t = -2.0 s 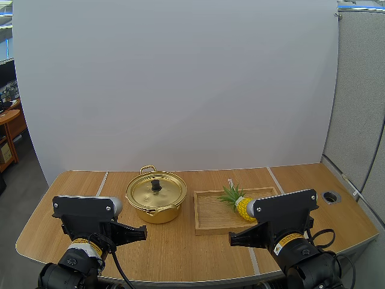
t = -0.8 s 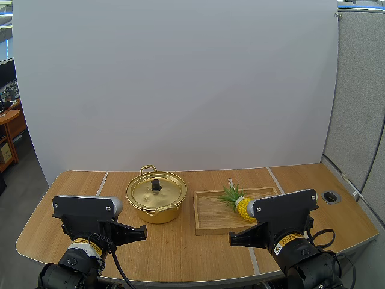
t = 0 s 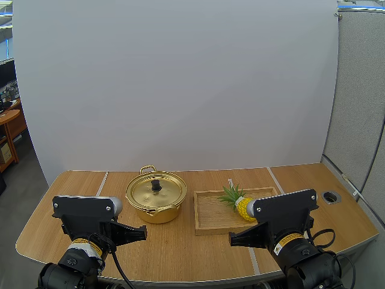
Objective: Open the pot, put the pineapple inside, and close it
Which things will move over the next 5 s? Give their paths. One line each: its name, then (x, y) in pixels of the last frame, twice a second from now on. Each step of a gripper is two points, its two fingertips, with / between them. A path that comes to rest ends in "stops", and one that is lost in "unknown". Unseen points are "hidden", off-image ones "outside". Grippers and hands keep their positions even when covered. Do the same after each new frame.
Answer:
robot's left gripper: (115, 207)/(115, 207) (112, 195)/(112, 195) (85, 128)/(85, 128) (47, 109)/(47, 109) (68, 133)/(68, 133) (109, 136)/(109, 136) (119, 142)/(133, 144) (116, 154)/(145, 162) (117, 153)/(145, 166) (136, 157)/(156, 175) (144, 160)/(160, 176)
robot's right gripper: (263, 213)/(263, 213) (266, 206)/(266, 206) (292, 150)/(292, 150) (325, 131)/(325, 131) (299, 168)/(299, 168) (270, 175)/(270, 175) (254, 173)/(262, 171) (241, 169)/(272, 164) stops

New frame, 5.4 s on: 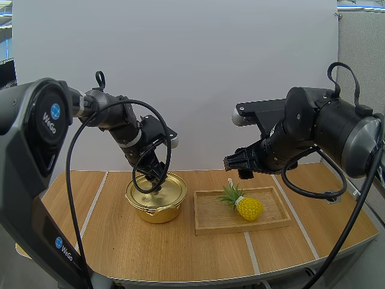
gold pot lid with black knob: (156, 190) (156, 190) (155, 188) (149, 133) (134, 54) (119, 1) hidden hidden hidden hidden hidden
robot's left gripper: (148, 163)/(164, 178) (150, 172)/(165, 185) (154, 175)/(160, 180) (151, 137)/(158, 143) (129, 22)/(140, 28) outside outside stops
robot's right gripper: (241, 169)/(272, 164) (241, 169)/(272, 164) (241, 169)/(272, 164) (241, 169)/(272, 164) (241, 169)/(272, 164) (241, 169)/(272, 164) (246, 173)/(274, 159) (241, 191)/(262, 172) (241, 200)/(259, 181) (244, 201)/(261, 183) (241, 208)/(257, 192)

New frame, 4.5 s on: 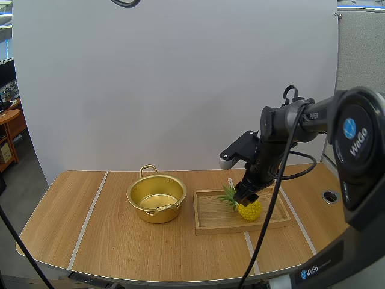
toy pineapple: (244, 205) (244, 205) (245, 204) (244, 199) (221, 173) (175, 155) (158, 170) (160, 186) (161, 192) (157, 196) (154, 197)
robot's right gripper: (244, 201)/(261, 183) (241, 208)/(257, 192) (240, 215)/(255, 199) (241, 218)/(255, 204) (218, 183)/(234, 167) (166, 163)/(183, 148) (150, 179)/(166, 165) (151, 195)/(166, 182) (152, 203)/(166, 189) (148, 205)/(164, 192) (143, 183)/(161, 169)

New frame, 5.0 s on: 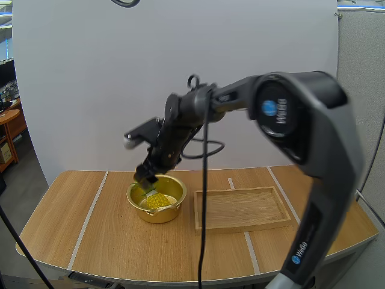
robot's left gripper: outside outside outside outside outside outside outside outside outside outside (102, 4)/(114, 7)
robot's right gripper: (143, 183)/(161, 169) (150, 150)/(171, 133) (180, 134)/(206, 112) (212, 163)/(240, 137) (239, 191)/(240, 191) (240, 205)/(240, 205) (240, 206)/(240, 206) (228, 204)/(228, 204) (222, 203)/(222, 203) stops

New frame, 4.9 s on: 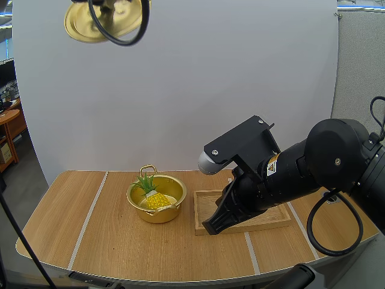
gold pot lid with black knob: (108, 14) (122, 83) (137, 143) (147, 167) (149, 180) (153, 180) (155, 187) stops
robot's left gripper: outside (113, 48)/(125, 52) (131, 107)/(141, 112) (146, 152)/(154, 156) (148, 168)/(155, 172) (153, 167)/(160, 170) (154, 176)/(161, 180) (155, 179)/(162, 183) (155, 179)/(162, 182) (144, 142)/(165, 154) (116, 88)/(146, 109)

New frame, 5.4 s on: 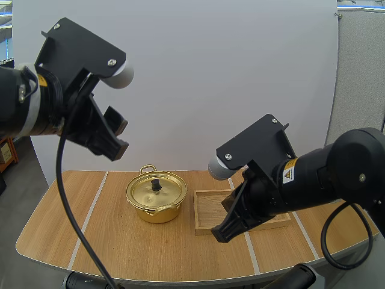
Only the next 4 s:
robot's left gripper: (95, 89)/(130, 115) (80, 105)/(122, 131) (90, 131)/(90, 131) (95, 148)/(95, 148) (105, 158)/(105, 158) (116, 179)/(116, 179) (109, 182)/(109, 182) (114, 206)/(114, 206) (114, 207)/(114, 207)
robot's right gripper: (228, 201)/(228, 201) (241, 203)/(241, 203) (251, 198)/(251, 198) (255, 181)/(255, 181) (257, 164)/(257, 164) (251, 196)/(251, 196) (255, 203)/(255, 203) (253, 215)/(253, 215) (253, 215)/(253, 215)

